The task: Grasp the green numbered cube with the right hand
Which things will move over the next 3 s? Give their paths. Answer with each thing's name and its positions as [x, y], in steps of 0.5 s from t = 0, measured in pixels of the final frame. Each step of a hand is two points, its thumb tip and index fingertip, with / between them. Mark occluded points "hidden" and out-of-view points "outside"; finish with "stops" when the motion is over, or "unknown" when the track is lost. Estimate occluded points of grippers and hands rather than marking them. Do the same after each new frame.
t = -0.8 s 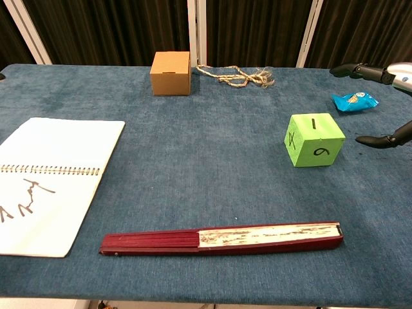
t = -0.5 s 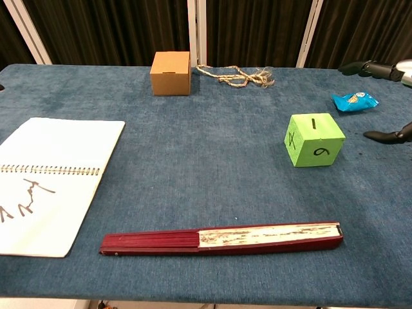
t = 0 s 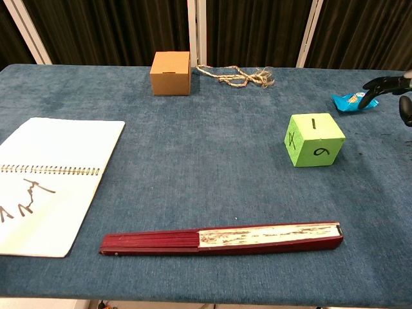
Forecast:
green numbered cube: [314, 140] [312, 140] [285, 149] [274, 164] [278, 169] [281, 173] [281, 173]
right robot hand: [404, 98]/[363, 88] [360, 109]/[326, 103] [310, 111]/[276, 106] [270, 126]/[234, 123] [264, 125]/[226, 120] [281, 119]/[245, 98] [370, 94]/[344, 21]

